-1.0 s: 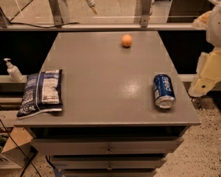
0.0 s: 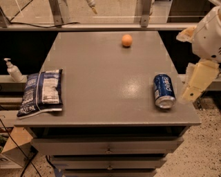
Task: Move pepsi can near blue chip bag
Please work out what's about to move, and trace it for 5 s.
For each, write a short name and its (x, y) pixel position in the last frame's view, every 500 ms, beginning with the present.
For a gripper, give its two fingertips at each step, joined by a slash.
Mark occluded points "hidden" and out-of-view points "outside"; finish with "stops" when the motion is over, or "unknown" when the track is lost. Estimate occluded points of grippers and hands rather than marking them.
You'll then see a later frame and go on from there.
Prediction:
blue pepsi can: (164, 91) (164, 91) (164, 91) (164, 91) (164, 91) (164, 90) (161, 88) (158, 85) (155, 84) (139, 82) (115, 81)
robot gripper with yellow fingers: (177, 38)/(182, 101) (175, 40)/(179, 101) (169, 46)/(174, 99) (165, 55)/(170, 103) (163, 65)/(167, 108) (162, 71)/(165, 108) (160, 71)/(162, 106) (157, 68)/(158, 102) (154, 68)/(156, 101) (138, 66)/(140, 99) (113, 64)/(117, 96)

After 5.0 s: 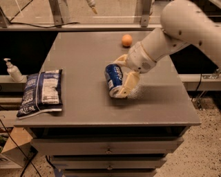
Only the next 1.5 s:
blue pepsi can: (115, 81) (96, 83) (82, 83) (71, 83)
robot gripper with yellow fingers: (113, 64)/(117, 96) (92, 67)/(98, 98) (78, 68)/(84, 99) (68, 67)/(74, 98)

